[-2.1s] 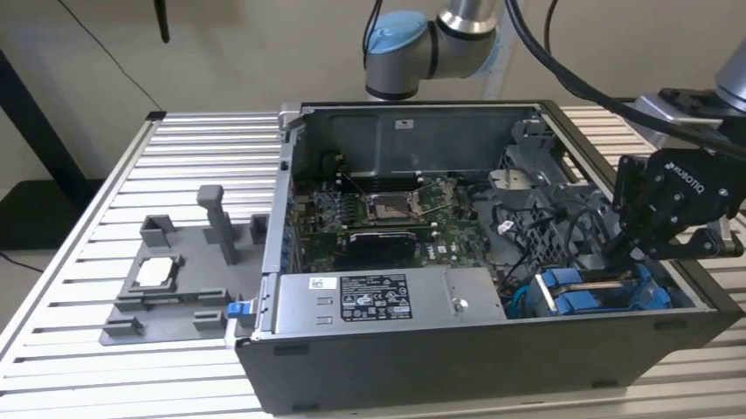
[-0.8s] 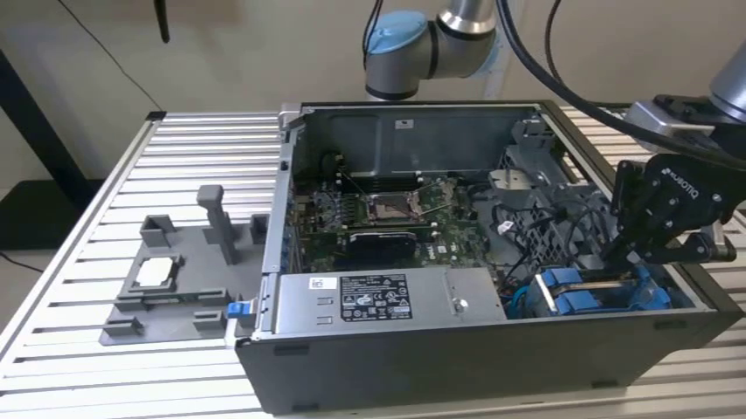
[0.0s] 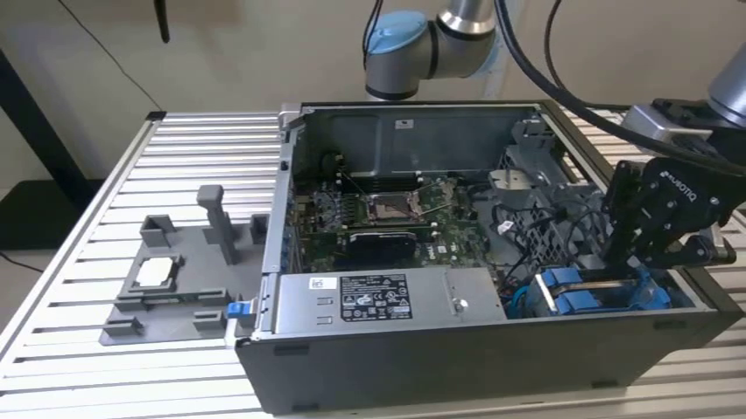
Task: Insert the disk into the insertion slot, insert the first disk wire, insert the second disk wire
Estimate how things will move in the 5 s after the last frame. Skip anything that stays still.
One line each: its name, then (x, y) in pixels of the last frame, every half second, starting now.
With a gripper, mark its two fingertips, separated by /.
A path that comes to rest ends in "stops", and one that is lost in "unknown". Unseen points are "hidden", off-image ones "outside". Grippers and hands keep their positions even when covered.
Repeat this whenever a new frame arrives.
gripper: (607, 263)/(612, 271) (609, 256)/(618, 269) (613, 251)/(622, 264) (619, 249)/(628, 262) (622, 248)/(632, 261) (627, 245)/(636, 258) (630, 241)/(640, 254) (632, 240)/(642, 253) (633, 235)/(643, 247) (631, 230)/(640, 243) (623, 229)/(632, 242)

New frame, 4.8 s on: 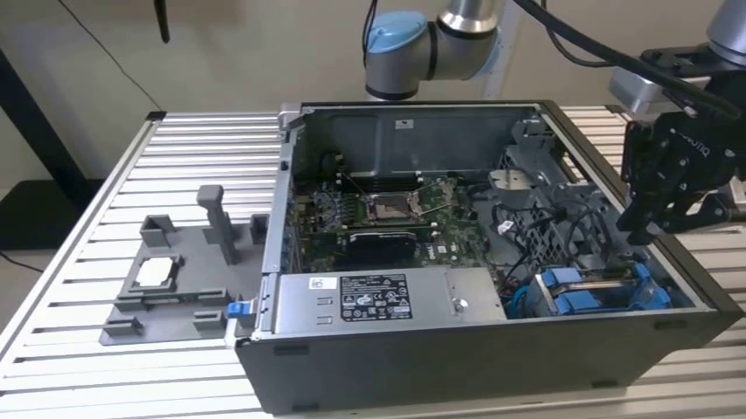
gripper: (626, 230)/(636, 242) (617, 228)/(626, 241) (606, 225)/(615, 237) (595, 220)/(603, 232) (586, 217)/(594, 228) (585, 212)/(593, 224) (584, 207)/(592, 218) (579, 204)/(587, 216) (573, 200)/(581, 211) (570, 197)/(579, 207) (568, 196)/(577, 206)

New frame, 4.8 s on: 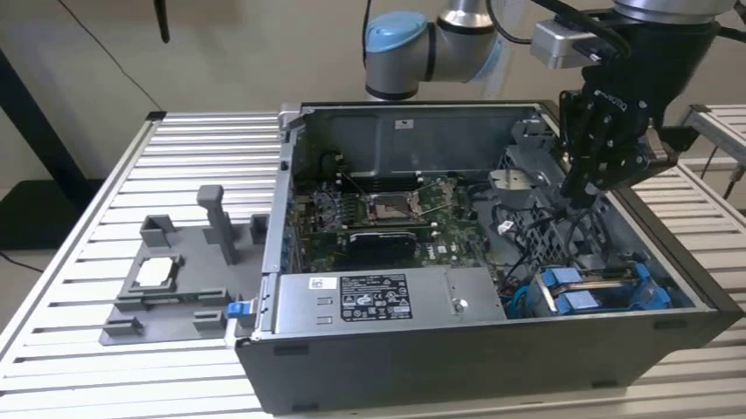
gripper: (569, 196)/(578, 206) (565, 197)/(575, 207) (560, 197)/(569, 208) (558, 197)/(568, 208) (558, 197)/(568, 208) (557, 198)/(566, 208) (551, 200)/(561, 210) (545, 204)/(555, 215) (543, 207)/(553, 217) stops

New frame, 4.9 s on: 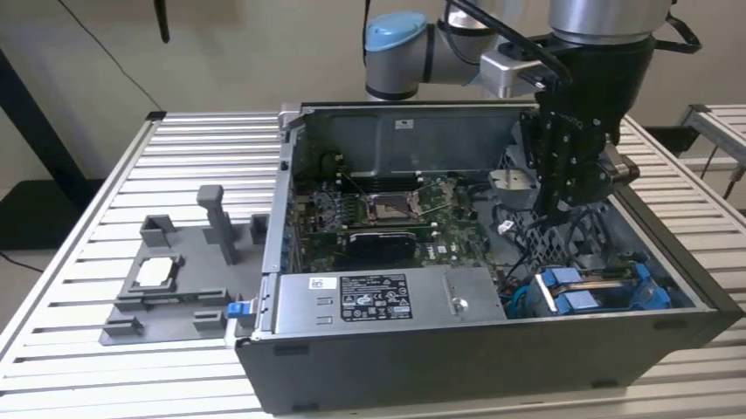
black disk cable: (526, 236) (526, 237) (526, 237) (527, 238) (527, 238) (528, 242) (530, 247) (533, 251) (536, 254) (538, 258) (541, 262)
gripper: (544, 213)/(554, 223) (546, 213)/(555, 222) (550, 215)/(554, 219) (551, 216)/(554, 219) (551, 217)/(554, 221) (552, 220)/(556, 224) (556, 228)/(560, 232) (561, 237)/(565, 241) (564, 242)/(568, 247) (567, 249)/(571, 253) (573, 254)/(577, 259)

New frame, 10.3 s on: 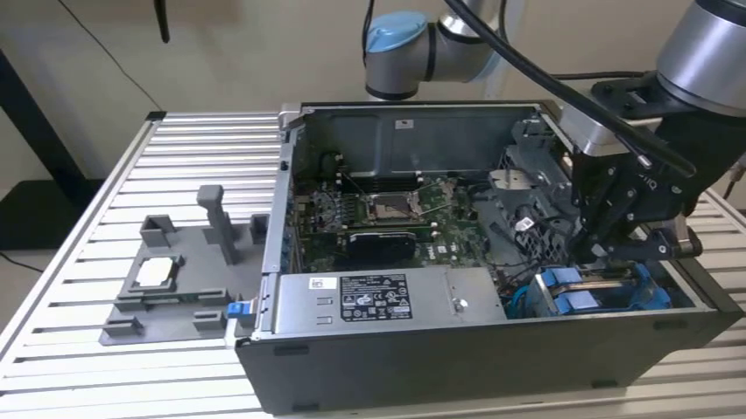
gripper: (576, 254)/(580, 259) (576, 257)/(579, 262) (582, 260)/(586, 265) (588, 260)/(591, 265) stops

